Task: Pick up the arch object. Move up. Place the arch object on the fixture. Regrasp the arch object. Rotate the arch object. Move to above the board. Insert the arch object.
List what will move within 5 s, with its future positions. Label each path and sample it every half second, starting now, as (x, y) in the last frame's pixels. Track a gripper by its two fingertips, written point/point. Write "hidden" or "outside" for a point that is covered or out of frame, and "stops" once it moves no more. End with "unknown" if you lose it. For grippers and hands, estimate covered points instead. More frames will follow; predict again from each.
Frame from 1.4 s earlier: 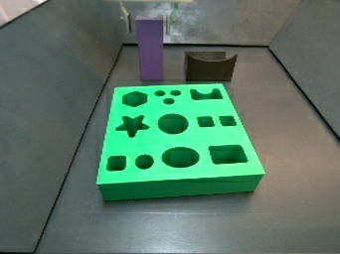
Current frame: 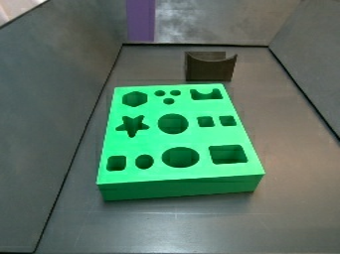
purple arch block: (141, 14) (138, 7) (139, 4) (151, 8) (163, 14) (172, 18) (186, 24) (203, 33) (211, 42) (215, 51) (212, 54)
gripper: outside outside outside outside outside outside outside (216, 13)/(192, 15) (222, 28)/(200, 30) (225, 41)/(204, 42) (223, 40)/(202, 42)

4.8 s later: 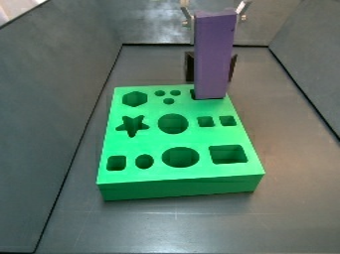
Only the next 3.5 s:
purple arch block: (214, 55) (211, 53) (217, 55) (217, 56) (216, 57) (216, 64) (220, 73) (224, 81)
gripper: (224, 41)/(203, 43) (221, 39)/(201, 41) (227, 42)/(206, 44) (226, 42)/(205, 44) (227, 43)/(206, 45) (223, 46)/(202, 47) (226, 67)/(205, 67) (237, 74)/(216, 72)

